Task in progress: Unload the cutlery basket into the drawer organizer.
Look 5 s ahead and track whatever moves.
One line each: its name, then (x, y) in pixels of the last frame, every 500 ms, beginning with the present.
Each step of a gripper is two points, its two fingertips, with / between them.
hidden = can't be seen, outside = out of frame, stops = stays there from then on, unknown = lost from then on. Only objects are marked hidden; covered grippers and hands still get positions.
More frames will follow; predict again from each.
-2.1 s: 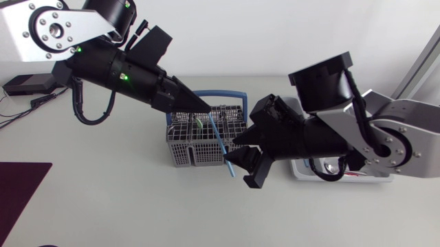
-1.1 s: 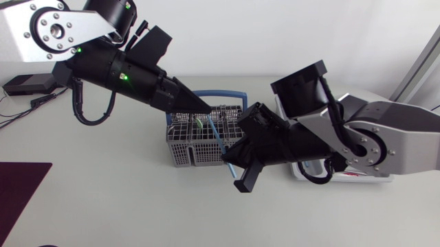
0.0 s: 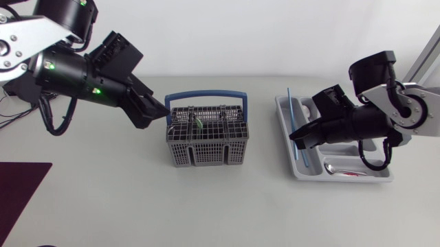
blue chopstick: (293, 123) (300, 128) (299, 138) (295, 148) stops
metal teaspoon: (176, 139) hidden hidden hidden hidden hidden hidden hidden hidden (170, 107) (190, 112)
robot's left gripper: (153, 100)/(173, 123) (164, 112)/(182, 140) (162, 112)/(179, 140) (166, 120)/(183, 147) (165, 127)/(179, 147) (167, 129)/(176, 142) (168, 132)/(172, 138) (171, 129)/(174, 132) (169, 118)/(171, 122) (162, 104)/(164, 109) (178, 100)/(182, 105)
robot's right gripper: (291, 139)/(292, 138) (297, 141)/(298, 140) (297, 146)/(301, 146) (295, 147)/(309, 147) (296, 143)/(311, 143) (296, 145)/(312, 144) (296, 146)/(312, 145) (295, 145)/(310, 144) (289, 142)/(305, 138) (275, 131)/(294, 121) (262, 136)/(285, 115)

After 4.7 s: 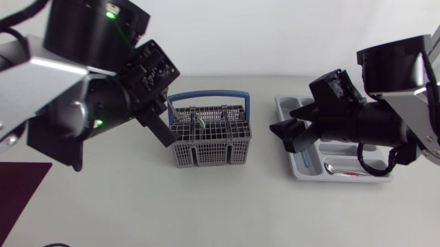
metal teaspoon: (170, 107) (204, 115) (230, 128) (236, 129) (239, 130) (237, 133) (252, 136) (289, 145) (320, 157) (342, 165) (349, 168)
robot's left gripper: (160, 93)/(164, 97) (188, 105)/(192, 108) (212, 120)/(215, 121) (220, 119)/(223, 120) (221, 121)/(224, 123) (220, 122)/(224, 124) (193, 94)/(213, 99) (178, 79)/(195, 101) (186, 91)/(191, 124) (197, 105)/(193, 137) (204, 111)/(194, 140)
robot's right gripper: (269, 130)/(290, 116) (257, 139)/(281, 115) (234, 149)/(256, 121) (228, 144)/(240, 127) (229, 130)/(232, 126) (232, 127)/(232, 127) (246, 136)/(246, 136) (282, 148)/(282, 148) (308, 166)/(308, 166) (337, 165)/(337, 165) (344, 169)/(344, 169)

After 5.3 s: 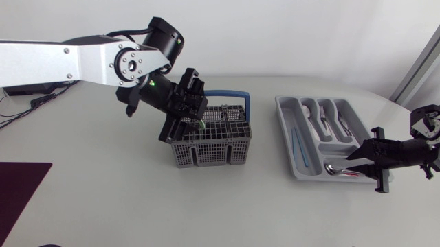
light green plastic spoon: (203, 132) hidden hidden hidden hidden (197, 117) (193, 107) (232, 117) (256, 129) (257, 131) (258, 133)
robot's left gripper: (205, 111)/(194, 138) (207, 113)/(192, 137) (207, 112)/(191, 135) (207, 115)/(191, 137) (207, 110)/(191, 133) (201, 97)/(184, 124) (194, 88)/(177, 121) (220, 112)/(220, 117) (246, 130)/(248, 134) (244, 130)/(247, 132) (241, 132)/(244, 134)
robot's right gripper: (346, 172)/(346, 161) (338, 180)/(339, 159) (331, 182)/(331, 157) (331, 184)/(331, 159) (329, 187)/(330, 160) (326, 187)/(329, 157) (311, 189)/(319, 154) (300, 176)/(315, 142) (271, 161)/(292, 128) (256, 148)/(267, 131) (253, 137)/(258, 129)

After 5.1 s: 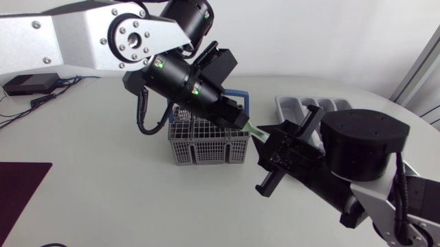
light green plastic spoon: (258, 134) (259, 136) (278, 144) (310, 157) (342, 170) (355, 167) stops
robot's left gripper: (241, 132)/(244, 134) (243, 134)/(246, 135) (232, 119)/(250, 127) (192, 88)/(217, 103) (168, 96)/(192, 114) (164, 101)/(187, 119) (157, 104)/(180, 123) (149, 113)/(172, 131) (145, 118)/(168, 134) (150, 127)/(171, 143) (151, 121)/(173, 137)
robot's right gripper: (253, 136)/(258, 128) (253, 134)/(255, 131) (254, 141)/(255, 139) (293, 157)/(294, 155) (330, 172)/(330, 170) (345, 168)/(346, 166) (347, 169)/(347, 163) (334, 158)/(338, 140) (279, 145)/(287, 127) (253, 141)/(262, 126) (246, 142)/(256, 127)

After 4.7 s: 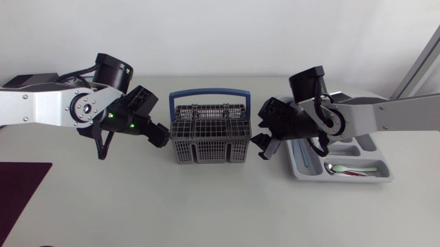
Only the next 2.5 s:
robot's left gripper: (151, 125)/(172, 141) (151, 121)/(173, 137) (147, 119)/(169, 134) (119, 107)/(145, 124) (92, 105)/(123, 122) (57, 113)/(95, 128)
robot's right gripper: (250, 142)/(259, 127) (245, 141)/(255, 126) (254, 140)/(266, 123) (284, 129)/(306, 106) (319, 127)/(350, 104) (337, 131)/(376, 112)

